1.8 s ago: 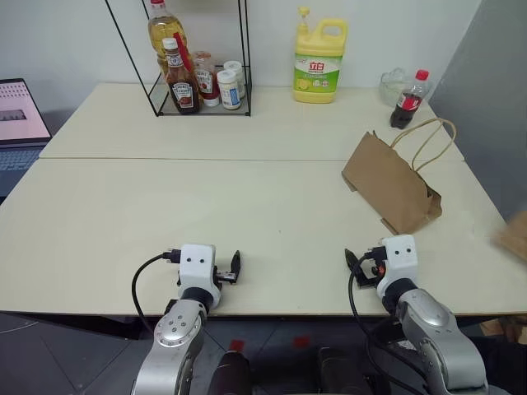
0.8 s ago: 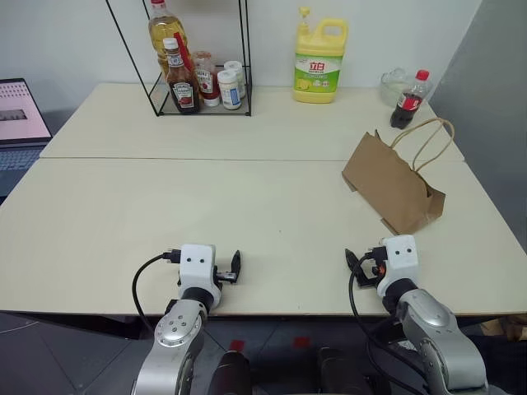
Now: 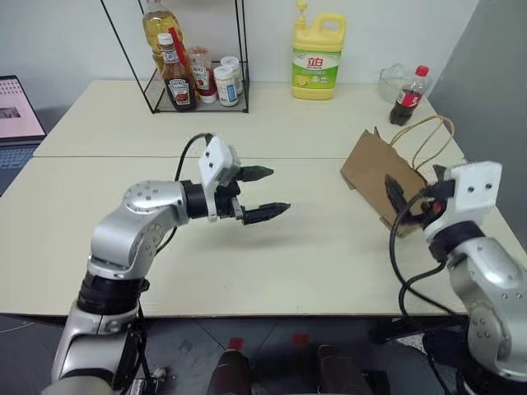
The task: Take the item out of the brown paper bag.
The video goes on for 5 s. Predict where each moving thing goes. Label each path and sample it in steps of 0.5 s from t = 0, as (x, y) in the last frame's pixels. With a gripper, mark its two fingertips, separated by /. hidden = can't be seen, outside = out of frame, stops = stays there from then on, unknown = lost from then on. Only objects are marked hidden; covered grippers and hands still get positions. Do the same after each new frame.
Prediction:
brown paper bag: (393, 181) (393, 181) (395, 180) (394, 178) (391, 172) (368, 162) (323, 159) (302, 167) (319, 181) (331, 191) (331, 191)
left gripper: (274, 171)/(291, 205) (273, 162)/(288, 196) (272, 157)/(288, 192) (270, 154)/(287, 190) (263, 155)/(281, 190) (247, 158)/(268, 190) (225, 165)/(251, 194) (212, 174)/(241, 200) (223, 175)/(250, 201) (235, 174)/(259, 202) (236, 173)/(260, 201)
right gripper: (387, 174)/(435, 165) (399, 155)/(434, 148) (390, 131)/(418, 126) (389, 120)/(405, 116) (385, 110)/(389, 107) (352, 90)/(355, 88) (294, 75)/(298, 72) (265, 86)/(269, 81) (294, 124)/(299, 116) (321, 148)/(327, 135) (323, 150)/(330, 135)

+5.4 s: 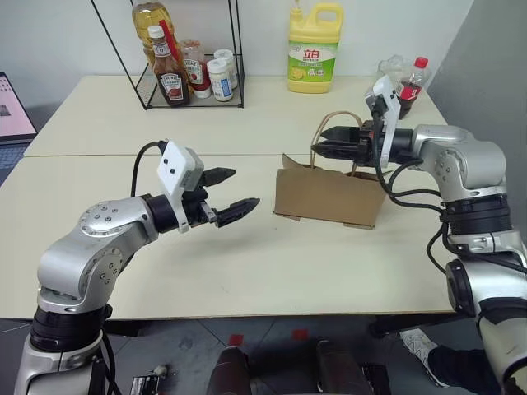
left gripper: (236, 170)/(260, 199) (233, 174)/(257, 202) (231, 173)/(255, 200) (228, 170)/(253, 198) stops
right gripper: (310, 147)/(320, 133) (317, 151)/(324, 140) (320, 152)/(326, 142) (320, 152)/(326, 142) (323, 151)/(329, 143) (330, 152)/(333, 144) (325, 153)/(329, 146) (316, 152)/(321, 146) (308, 152)/(313, 145) (302, 151)/(308, 145) (299, 150)/(302, 147)

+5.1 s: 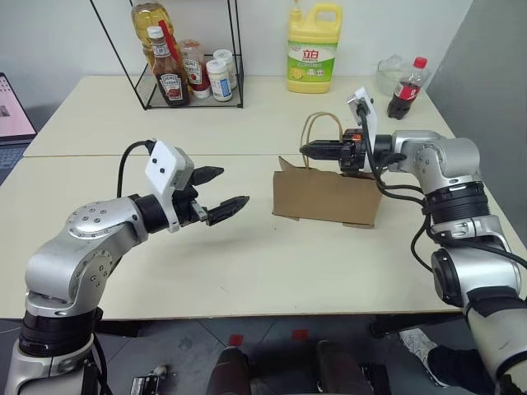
brown paper bag: (327, 192) (326, 187) (286, 168) (256, 175) (245, 181) (245, 182) (245, 182) (242, 183) (240, 201) (242, 221) (243, 230)
left gripper: (224, 170)/(249, 197) (224, 170)/(249, 197) (211, 179)/(238, 204) (195, 196)/(227, 218) (195, 199)/(227, 219) (200, 197)/(230, 220) (173, 145)/(202, 172) (166, 103)/(203, 130) (209, 164)/(215, 200) (227, 222)/(212, 265) (242, 257)/(222, 302)
right gripper: (299, 150)/(301, 147) (300, 142)/(302, 139) (269, 118)/(271, 116) (235, 132)/(238, 129) (224, 138)/(228, 131) (242, 141)/(252, 122) (298, 136)/(319, 115) (346, 140)/(373, 123) (334, 175)/(357, 155) (323, 213)/(341, 189) (313, 245)/(328, 218)

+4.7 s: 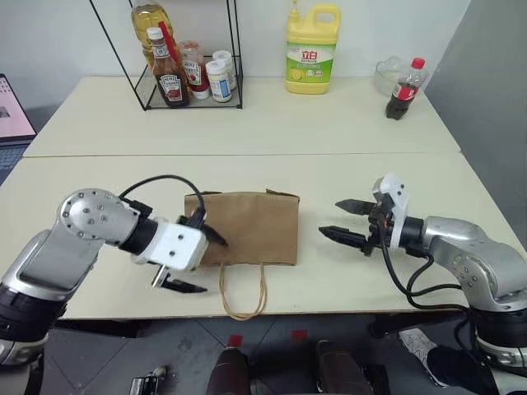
left gripper: (227, 244)/(207, 290) (251, 265)/(232, 311) (255, 274)/(236, 320) (263, 269)/(245, 314) (257, 272)/(233, 311) (250, 287)/(235, 311) (245, 296)/(226, 314) (259, 275)/(240, 320) (267, 262)/(253, 306) (260, 280)/(249, 301) (260, 263)/(254, 273)
right gripper: (319, 229)/(335, 204) (310, 255)/(324, 228) (308, 261)/(322, 233) (308, 265)/(323, 238) (308, 267)/(323, 239) (308, 267)/(323, 239) (309, 267)/(323, 239) (309, 266)/(324, 238) (309, 265)/(324, 238) (309, 265)/(324, 238) (298, 276)/(308, 242)

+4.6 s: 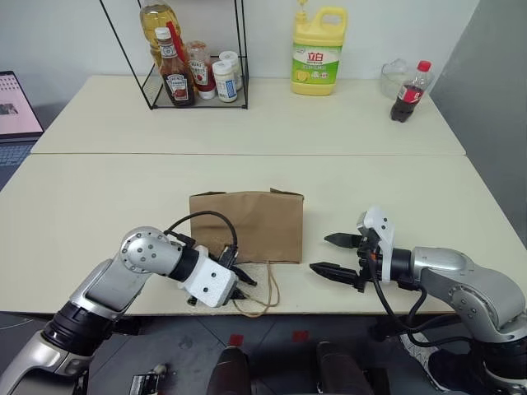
brown paper bag: (246, 229) (248, 224) (249, 220) (249, 216) (249, 213) (249, 209) (250, 205) stops
left gripper: (257, 284)/(249, 297) (260, 257)/(255, 267) (263, 231)/(261, 238) (266, 209)/(266, 213) (264, 185)/(264, 188) (261, 160)/(261, 164) (252, 120)/(252, 123) (257, 126)/(257, 130) stops
right gripper: (309, 265)/(324, 238) (296, 279)/(305, 243) (283, 293)/(285, 249) (262, 299)/(261, 249) (260, 290)/(260, 260) (258, 282)/(259, 271) (268, 280)/(268, 270) (297, 274)/(297, 241) (272, 224)/(279, 194) (223, 207)/(231, 197) (237, 214)/(242, 195)

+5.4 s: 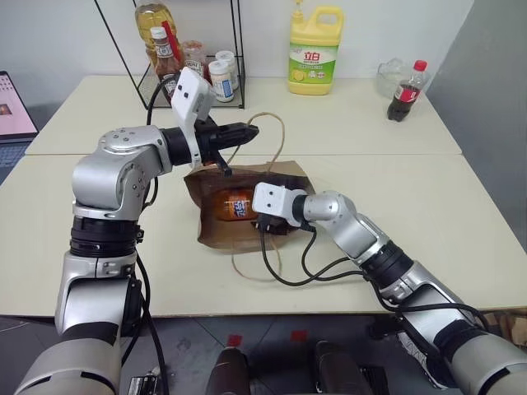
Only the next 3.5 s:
brown paper bag: (249, 205) (250, 205) (249, 200) (242, 188) (245, 189) (244, 189) (244, 189) (241, 178)
orange soda bottle: (251, 204) (249, 207) (251, 203) (263, 172) (334, 108) (382, 195) (379, 198) (377, 198)
left gripper: (259, 128)/(259, 132) (258, 132)/(258, 135) (253, 128)/(254, 132) (242, 122)/(242, 125) (243, 122)/(244, 125) (246, 126)/(246, 129) (244, 123)/(247, 127) (197, 105)/(225, 126)
right gripper: (249, 219)/(251, 193) (247, 221)/(245, 192) (254, 218)/(253, 187) (271, 190)/(277, 155) (334, 135)/(354, 92) (382, 212)/(398, 188) (371, 213)/(394, 182) (352, 193)/(378, 165)

